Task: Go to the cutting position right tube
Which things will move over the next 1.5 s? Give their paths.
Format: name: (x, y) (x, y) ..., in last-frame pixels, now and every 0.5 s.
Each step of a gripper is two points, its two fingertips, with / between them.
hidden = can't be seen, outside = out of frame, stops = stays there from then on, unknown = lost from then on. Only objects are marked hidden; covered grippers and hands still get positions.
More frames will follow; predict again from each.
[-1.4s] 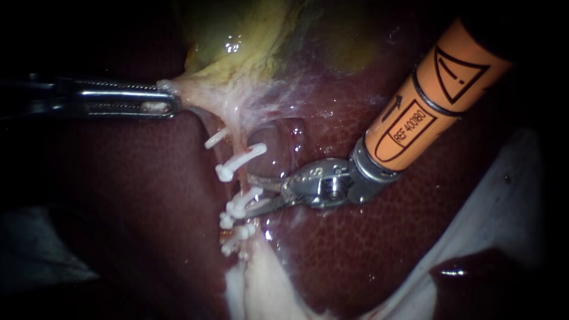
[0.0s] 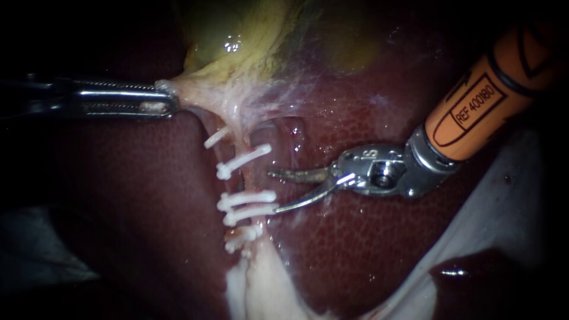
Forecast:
right gripper (curved scissors): (267, 173)/(269, 212) (252, 174)/(255, 207) (232, 178)/(233, 211) (191, 181)/(198, 216)

